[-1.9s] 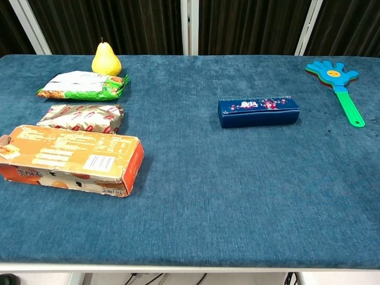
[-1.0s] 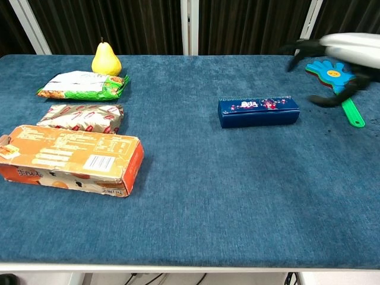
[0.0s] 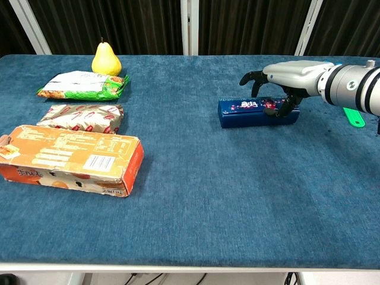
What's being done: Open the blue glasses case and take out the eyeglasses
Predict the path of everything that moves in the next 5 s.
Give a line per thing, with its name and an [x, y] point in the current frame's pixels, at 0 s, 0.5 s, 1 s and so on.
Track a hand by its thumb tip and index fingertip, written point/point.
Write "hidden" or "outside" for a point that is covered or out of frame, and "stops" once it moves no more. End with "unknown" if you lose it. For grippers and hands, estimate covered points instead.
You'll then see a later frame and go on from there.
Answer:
blue glasses case: [258, 112] [258, 112] [267, 116] [271, 118] [269, 121] [267, 120] [265, 116] [265, 114] [265, 114] [260, 125] [238, 137]
five-fingered robot hand: [264, 110]/[254, 97] [264, 110]/[255, 99] [277, 97]/[261, 97] [271, 95]/[256, 93] [280, 111]/[252, 68] [260, 122]/[226, 67] [229, 109]/[203, 57] [261, 90]/[248, 79] [289, 117]/[273, 118] [262, 129]/[245, 135] [206, 122]/[197, 124]

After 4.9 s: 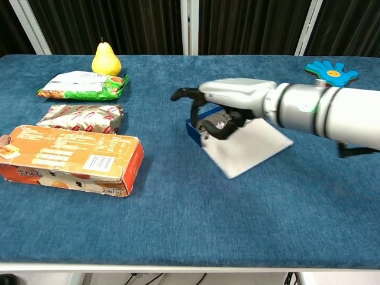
blue glasses case: [239, 137] [236, 137] [235, 138] [235, 138] [237, 126] [244, 115] [246, 111] [244, 112] [244, 117] stops
wire-framed eyeglasses: [224, 121] [225, 121] [226, 121] [226, 121] [231, 107] [236, 100] [238, 101] [237, 106] [240, 130] stops
five-fingered robot hand: [203, 122]/[194, 126] [220, 120]/[206, 114] [232, 117]/[215, 106] [222, 113]/[214, 110] [226, 99]/[224, 95] [235, 88]/[235, 83] [238, 87]/[240, 81] [238, 88]/[240, 81] [237, 97]/[234, 87] [241, 116]/[222, 89] [249, 136]/[239, 122]

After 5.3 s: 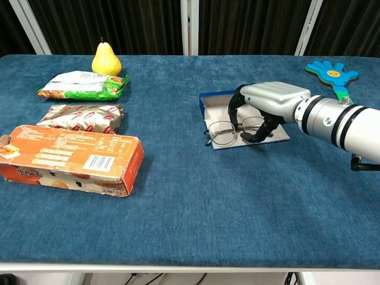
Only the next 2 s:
wire-framed eyeglasses: [239, 131] [240, 133] [221, 161] [210, 169] [210, 169]
five-fingered robot hand: [241, 135]/[236, 129] [241, 132]/[239, 129] [238, 147]/[214, 124] [239, 144]/[192, 96] outside

